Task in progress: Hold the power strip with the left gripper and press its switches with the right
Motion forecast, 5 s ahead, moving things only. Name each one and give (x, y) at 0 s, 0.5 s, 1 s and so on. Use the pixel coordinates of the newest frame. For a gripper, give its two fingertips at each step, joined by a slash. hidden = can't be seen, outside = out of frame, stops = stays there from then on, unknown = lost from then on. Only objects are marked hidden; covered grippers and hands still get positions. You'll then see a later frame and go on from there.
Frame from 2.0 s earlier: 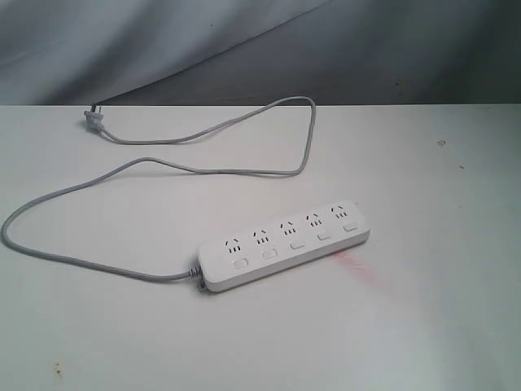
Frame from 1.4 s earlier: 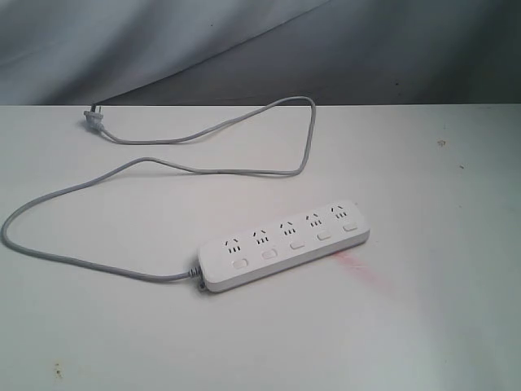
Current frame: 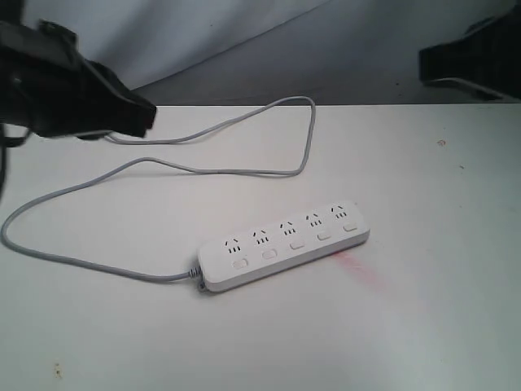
robot's left gripper: (226, 123)/(226, 123) (246, 205)/(246, 205) (258, 218)/(258, 218) (266, 263)/(266, 263) stops
robot's right gripper: (420, 82)/(420, 82) (376, 164)/(376, 164) (355, 191)/(355, 191) (353, 194)/(353, 194) (351, 206)/(351, 206) (350, 216)/(350, 216) (346, 229)/(346, 229) (349, 230)/(349, 230) (348, 237)/(348, 237) (351, 241)/(351, 241) (346, 242)/(346, 242)

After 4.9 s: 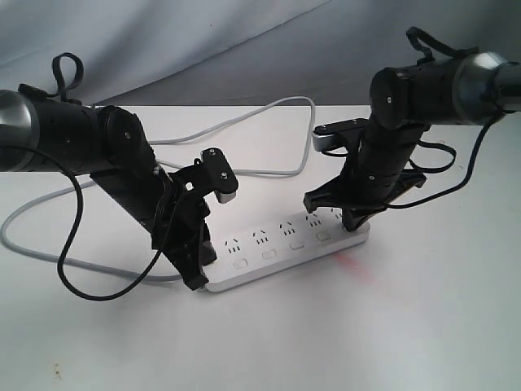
robot's right gripper: (347, 242)/(347, 242) (345, 246)/(345, 246) (332, 224)/(332, 224) (312, 228)/(312, 228) (322, 236)/(322, 236) (322, 247)/(322, 247) (322, 254)/(322, 254) (321, 261)/(321, 261) (319, 258)/(319, 258) (317, 244)/(317, 244) (293, 248)/(293, 248)

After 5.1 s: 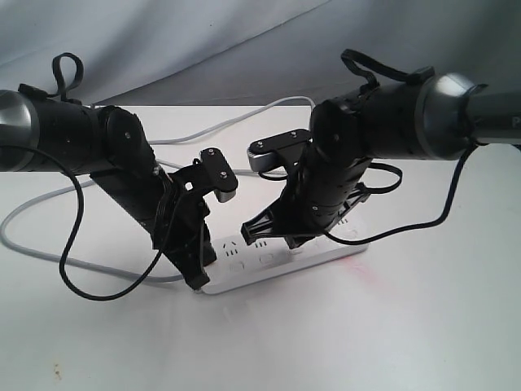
robot's left gripper: (266, 265)/(266, 265) (266, 265)/(266, 265) (266, 265)/(266, 265) (266, 265)/(266, 265) (266, 265)/(266, 265) (266, 265)/(266, 265) (266, 265)/(266, 265) (266, 265)/(266, 265) (270, 204)/(270, 204) (183, 112)/(183, 112) (139, 89)/(139, 89)
robot's right gripper: (290, 251)/(290, 251) (289, 254)/(289, 254) (289, 253)/(289, 253) (289, 258)/(289, 258) (291, 262)/(291, 262) (295, 268)/(295, 268) (295, 259)/(295, 259) (304, 213)/(304, 213) (325, 176)/(325, 176) (393, 139)/(393, 139) (489, 141)/(489, 141)

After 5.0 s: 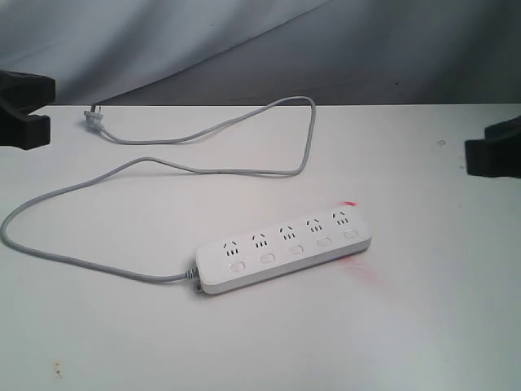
robot's left gripper: (139, 89)/(139, 89) (61, 111)/(61, 111) (11, 206)/(11, 206) (10, 219)/(10, 219) (10, 219)/(10, 219) outside (14, 242)/(14, 242) outside stops
robot's right gripper: (489, 141)/(489, 141) outside outside outside stops

